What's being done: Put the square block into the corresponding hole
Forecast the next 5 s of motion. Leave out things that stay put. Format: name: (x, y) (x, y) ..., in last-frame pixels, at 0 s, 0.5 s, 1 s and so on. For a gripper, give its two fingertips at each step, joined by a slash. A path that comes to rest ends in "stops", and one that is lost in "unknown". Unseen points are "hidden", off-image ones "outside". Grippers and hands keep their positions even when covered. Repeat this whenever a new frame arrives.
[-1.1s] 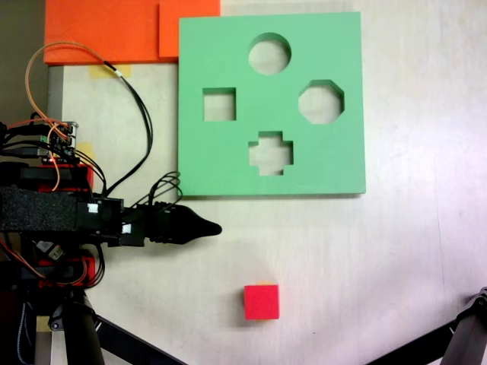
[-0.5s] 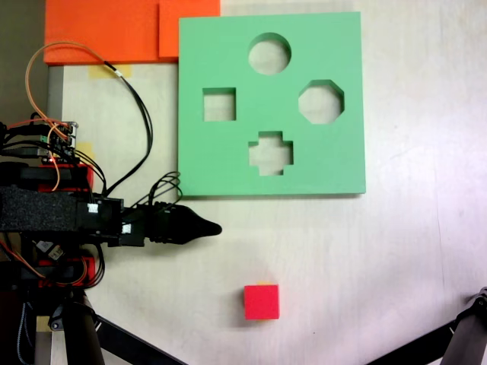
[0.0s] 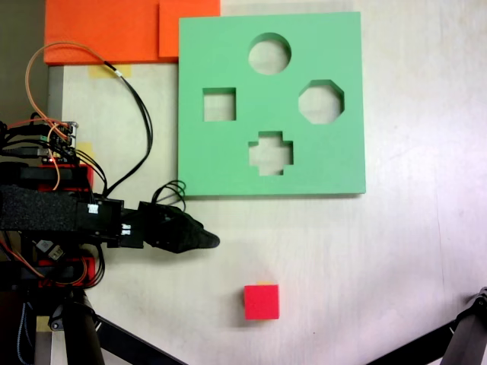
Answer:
red square block: (261, 302) (261, 302) (261, 302) (261, 302) (261, 302) (261, 297) (256, 287) (241, 269) (232, 216) (225, 151) (219, 94)
black robot gripper: (216, 240)/(218, 242) (178, 247)/(175, 267) (205, 260)/(195, 304) (246, 278)/(242, 327) (258, 284)/(256, 335) (259, 280)/(258, 321) (254, 270)/(253, 304) (239, 250)/(237, 284) (229, 196)/(227, 230) (222, 129)/(219, 164) (215, 72)/(213, 106)

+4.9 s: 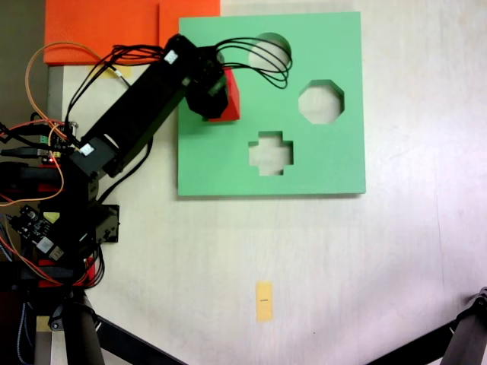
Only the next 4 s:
black robot gripper: (215, 72)/(213, 106) (214, 71)/(212, 105) (213, 69)/(210, 104) (213, 70)/(209, 111) (216, 76)/(209, 131) (217, 90)/(217, 143) (211, 190)/(222, 235) (217, 226)/(223, 241) (219, 227)/(222, 228)

